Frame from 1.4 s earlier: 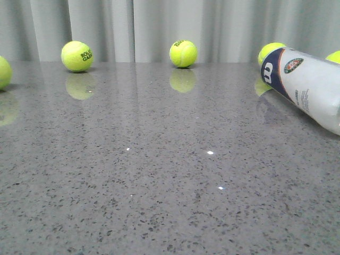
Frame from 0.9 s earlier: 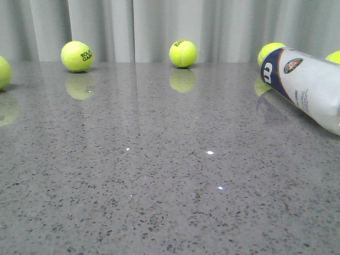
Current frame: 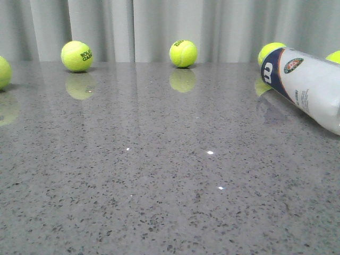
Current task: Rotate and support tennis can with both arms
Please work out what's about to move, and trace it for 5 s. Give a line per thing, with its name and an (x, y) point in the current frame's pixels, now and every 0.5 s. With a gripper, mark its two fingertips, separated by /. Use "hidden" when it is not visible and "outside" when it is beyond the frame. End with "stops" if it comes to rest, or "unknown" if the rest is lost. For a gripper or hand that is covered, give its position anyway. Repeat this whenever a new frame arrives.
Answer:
white and blue tennis ball can: (311, 87) (311, 87) (311, 87) (311, 87) (307, 75) (238, 60) (212, 67) (202, 80) (195, 86) stops
robot's right gripper: outside outside outside (326, 36)/outside (298, 68)/(333, 80) (234, 39)/(251, 37) (201, 85)/(199, 70) (202, 89)/(198, 71) (208, 47)/(205, 29) outside outside

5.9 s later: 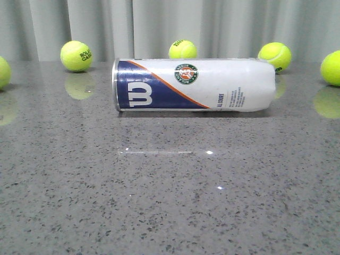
white and blue tennis ball can: (193, 85) (194, 86) (194, 86) (194, 85) (194, 85) (198, 82) (210, 59) (193, 21) (137, 1) (86, 8) (96, 31)
robot's left gripper: outside outside outside outside (73, 57)/(88, 28) (130, 75)/(145, 53) (156, 27)/(157, 25) outside outside outside outside

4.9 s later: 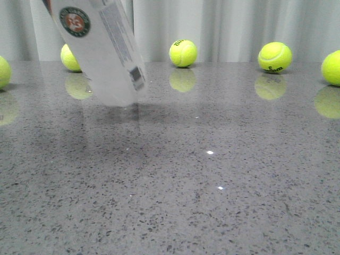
white and blue tennis ball can: (92, 28) (110, 46) (119, 41) (127, 39) (122, 40) (113, 41) (110, 41) (110, 41) (118, 41) stops
robot's left gripper: outside outside outside outside outside outside outside (12, 1)/(12, 1) outside outside outside

